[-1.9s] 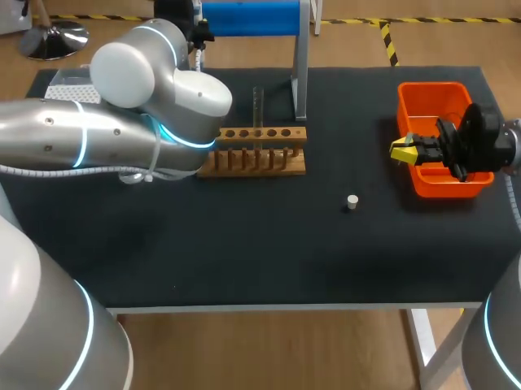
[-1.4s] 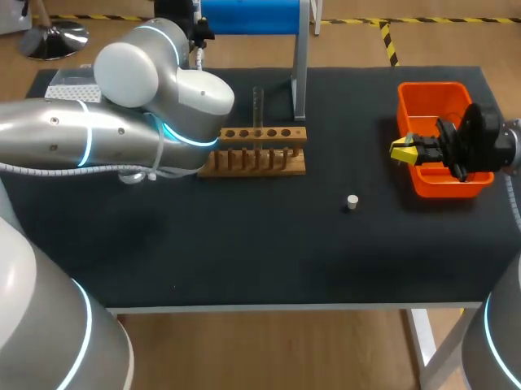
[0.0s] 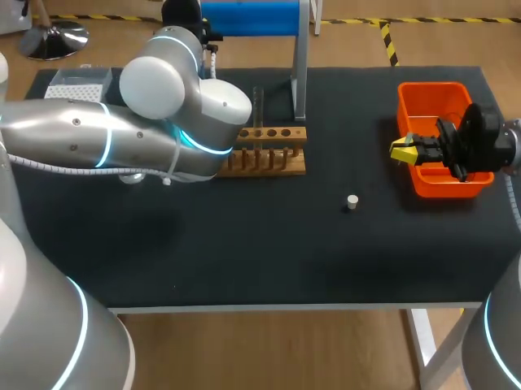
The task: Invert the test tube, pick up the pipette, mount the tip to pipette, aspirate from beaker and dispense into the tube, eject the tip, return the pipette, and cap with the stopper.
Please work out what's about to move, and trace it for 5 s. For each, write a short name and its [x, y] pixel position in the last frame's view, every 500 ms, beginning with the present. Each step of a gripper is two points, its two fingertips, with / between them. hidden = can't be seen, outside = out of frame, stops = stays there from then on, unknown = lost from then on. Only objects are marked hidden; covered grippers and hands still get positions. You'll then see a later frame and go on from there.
white and blue pipette: hidden hidden hidden [181, 29] [181, 26] [183, 23] [196, 23] [216, 28] [240, 32] [260, 35] [266, 36]
robot's left gripper: [192, 21]/[202, 21] [191, 6]/[202, 6] [193, 0]/[204, 1] outside outside/[194, 2] outside/[191, 0] outside/[208, 4] [223, 4]/[227, 12] [248, 5]/[251, 13] [270, 10]/[272, 18] [276, 8]/[279, 17]

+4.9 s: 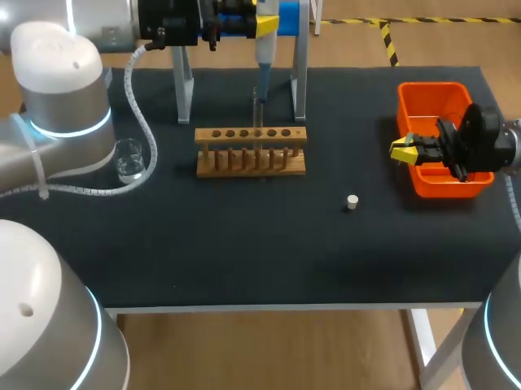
translucent blue pipette tip: [406, 146] [406, 146] [406, 146] [406, 146] [405, 146] [399, 147] [381, 146] [356, 143] [332, 140] [312, 137] [299, 135]
robot's right gripper: [389, 151]/[389, 149] [389, 151]/[389, 149] [389, 151]/[389, 149] [389, 151]/[389, 149] [389, 151]/[389, 149] [387, 152]/[387, 150] [364, 152]/[363, 150] [339, 149]/[338, 147] [316, 146]/[316, 144] [295, 143]/[295, 141] [283, 141]/[282, 139]

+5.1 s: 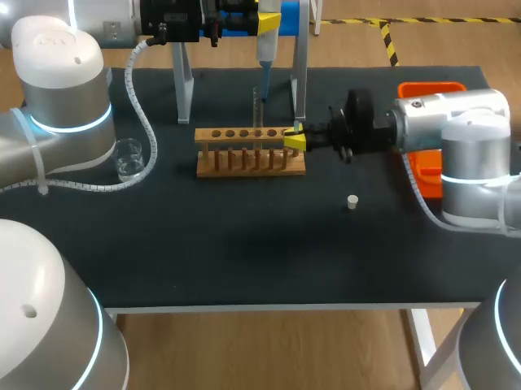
translucent blue pipette tip: [296, 134] [282, 130] [274, 124] [269, 122] [266, 119] [266, 119] [266, 119] [265, 117] [265, 115] stops
robot's right gripper: [281, 140]/[281, 138] [267, 136]/[267, 134] [259, 131]/[258, 129] [255, 129]/[254, 127] [251, 125]/[251, 123] [251, 125]/[251, 123] [251, 125]/[251, 123] [250, 123]/[250, 121] [249, 119]/[248, 117] stops

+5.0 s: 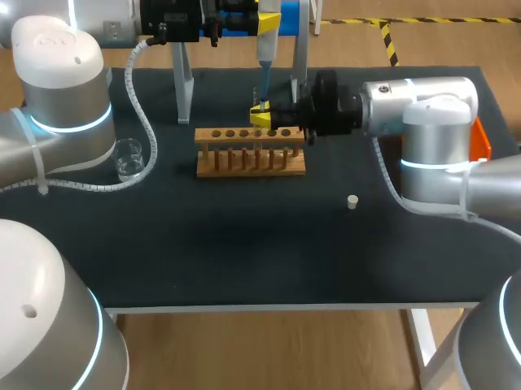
robot's right gripper: [247, 117]/[247, 115] [248, 118]/[248, 115] [249, 118]/[249, 116] [251, 114]/[251, 112] [250, 117]/[250, 114] [250, 114]/[250, 112] [248, 107]/[248, 105] [247, 97]/[247, 94] [254, 114]/[253, 91] [286, 138]/[282, 104] [307, 155]/[301, 119]

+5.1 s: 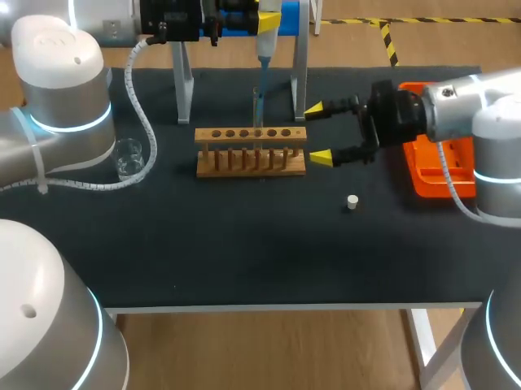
white and blue pipette: [267, 31] [262, 31] [235, 34] [174, 46] [120, 55] [104, 62] stops
translucent blue pipette tip: [260, 110] [256, 111] [232, 113] [178, 120] [131, 126] [120, 132] stops
robot's left gripper: [278, 7]/[280, 15] [278, 7]/[280, 15] [242, 10]/[245, 19] [176, 24]/[181, 33] [120, 37]/[124, 46] [106, 43]/[111, 51] stops
robot's right gripper: [307, 156]/[301, 119] [307, 156]/[301, 120] [307, 156]/[301, 120] [307, 156]/[301, 120] [307, 156]/[301, 120] [307, 156]/[301, 120] [307, 156]/[301, 120] [307, 156]/[301, 120] [307, 156]/[301, 120] [275, 163]/[270, 125] [232, 173]/[233, 136]

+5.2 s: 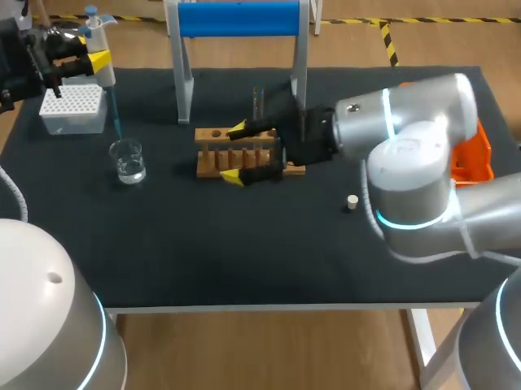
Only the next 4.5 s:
white and blue pipette: [103, 63] [103, 63] [103, 63] [103, 63] [103, 63] [103, 64] [103, 68] [103, 72] [105, 80] [107, 90]
translucent blue pipette tip: [119, 132] [119, 132] [119, 132] [119, 132] [119, 132] [119, 133] [120, 136] [120, 138] [123, 144] [126, 152]
robot's left gripper: [104, 44]/[109, 52] [104, 43]/[109, 52] [104, 43]/[109, 52] [104, 43]/[109, 52] [104, 43]/[109, 52] [104, 43]/[109, 52] [104, 43]/[109, 52] [106, 51]/[110, 59] [108, 61]/[112, 69] [108, 71]/[113, 79]
robot's right gripper: [220, 175]/[224, 139] [195, 185]/[205, 150] [177, 184]/[191, 150] [166, 185]/[182, 152] stops

